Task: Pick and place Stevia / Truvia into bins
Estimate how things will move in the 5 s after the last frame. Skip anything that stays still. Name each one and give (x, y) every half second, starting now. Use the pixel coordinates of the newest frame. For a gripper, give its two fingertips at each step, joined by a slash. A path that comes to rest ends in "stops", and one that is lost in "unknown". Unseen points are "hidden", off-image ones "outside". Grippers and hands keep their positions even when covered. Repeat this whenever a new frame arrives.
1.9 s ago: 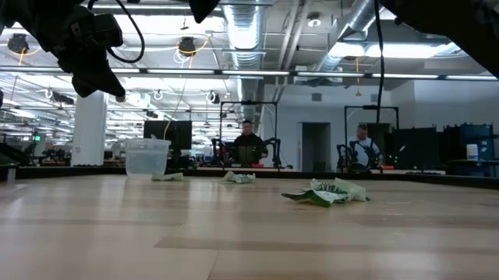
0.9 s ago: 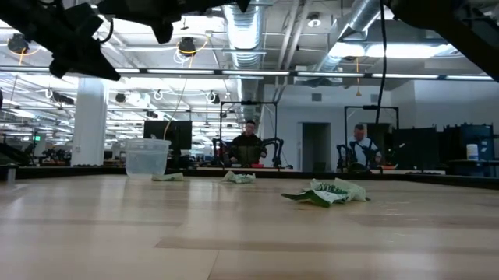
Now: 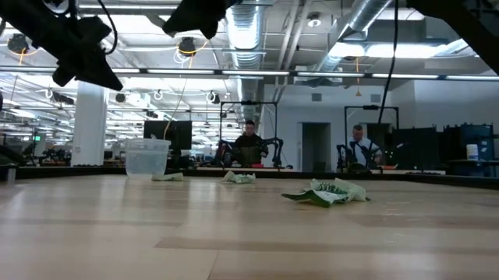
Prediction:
clear plastic tub: (147, 159) (147, 159) (147, 159) (150, 159) (170, 159) (193, 159) (210, 159) stops
robot's left gripper: (122, 89)/(122, 89) (136, 107)/(136, 107) (126, 128)/(126, 128) (124, 152)/(124, 152) (153, 150)/(153, 150) (174, 145)/(174, 145) (188, 140)/(188, 140) (191, 139)/(191, 139) (192, 85)/(192, 85) (171, 47)/(171, 47) (164, 52)/(164, 52)
robot's right gripper: (166, 30)/(166, 30) (204, 21)/(204, 21) (243, 39)/(243, 39) (252, 76)/(252, 76) (255, 91)/(255, 91) (250, 83)/(250, 83) (247, 78)/(247, 78) (247, 78)/(247, 78) (248, 79)/(248, 79) (228, 99)/(228, 99) (214, 115)/(215, 118)

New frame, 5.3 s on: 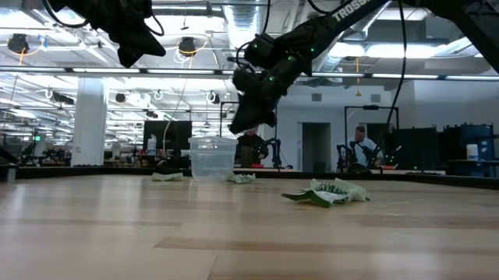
green and white sweetener packet: (242, 178) (242, 178) (242, 178) (243, 178) (243, 179) (241, 179) (237, 178) (233, 178) stops
robot's right gripper: (228, 130)/(231, 133) (255, 160)/(257, 162) (248, 163)/(251, 166) (251, 172)/(254, 174) (248, 173)/(252, 175) (248, 173)/(252, 175) (248, 176)/(252, 178) (239, 187)/(242, 188) (241, 173)/(242, 173) (242, 170)/(247, 173) (235, 174)/(241, 178)

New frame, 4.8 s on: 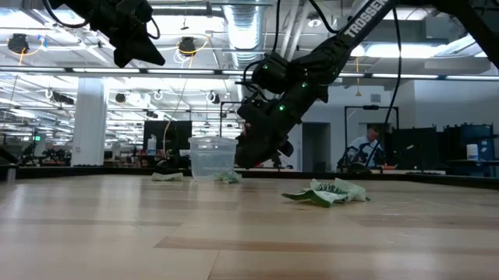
green and white sweetener packet: (231, 177) (232, 177) (230, 163) (225, 140) (220, 117) (217, 148) (214, 170) (213, 173) stops
robot's right gripper: (236, 165)/(243, 168) (233, 176)/(237, 179) (232, 178)/(233, 178) (232, 109)/(232, 109) (220, 114)/(220, 114) (215, 130)/(216, 130) (215, 130)/(218, 133) (239, 115)/(242, 116) (268, 133)/(272, 135) (242, 164)/(246, 169) (222, 175)/(229, 183)

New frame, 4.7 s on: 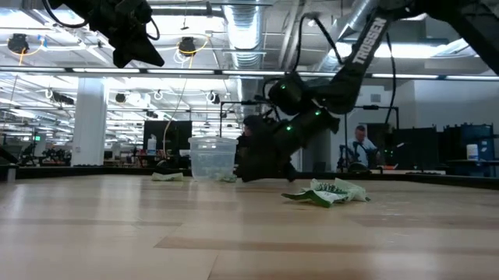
pale green sweetener packet: (226, 177) (224, 177) (222, 165) (226, 109) (223, 103) (217, 150) (216, 170) stops
robot's right gripper: (233, 175)/(239, 181) (223, 177)/(230, 183) (226, 182)/(226, 183) (230, 102)/(230, 102) (227, 97)/(227, 97) (218, 126)/(219, 127) (219, 114)/(222, 117) (268, 109)/(270, 113) (322, 129)/(324, 134) (346, 158)/(349, 169) (355, 194)/(357, 202)

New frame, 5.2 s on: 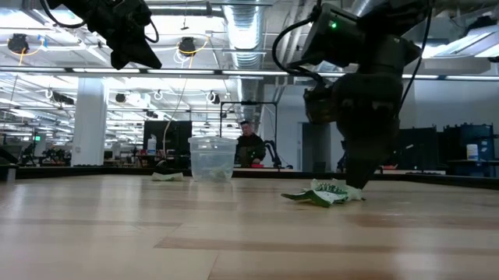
pale green sweetener packet: (348, 190) (344, 175) (276, 65) (240, 95) (220, 127) (218, 170) stops
robot's right gripper: (349, 193)/(351, 199) (345, 178)/(345, 178) (279, 70)/(279, 71) (228, 94)/(228, 94) (222, 117)/(223, 118) (224, 108)/(227, 112) (257, 114)/(260, 117) (271, 122)/(277, 124) (254, 125)/(261, 129) (252, 121)/(260, 126) (248, 112)/(256, 118)

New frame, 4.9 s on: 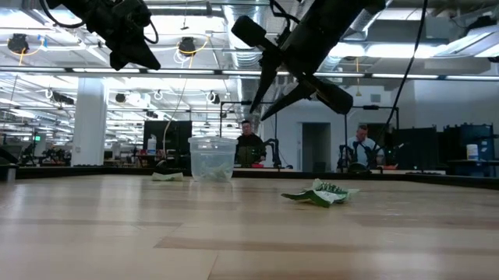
green and white sweetener packet: (327, 187) (327, 187) (327, 187) (327, 187) (327, 187) (327, 187) (327, 187) (319, 187) (294, 163) (242, 105) (213, 107)
robot's right gripper: (250, 113)/(259, 119) (236, 129)/(244, 136) (226, 128)/(235, 135) (218, 131)/(226, 138) (232, 141)/(245, 150) (297, 163)/(314, 168) (302, 177)/(330, 184) (296, 194)/(322, 200) (296, 184)/(297, 184) (242, 96)/(242, 96) (212, 109)/(212, 109)

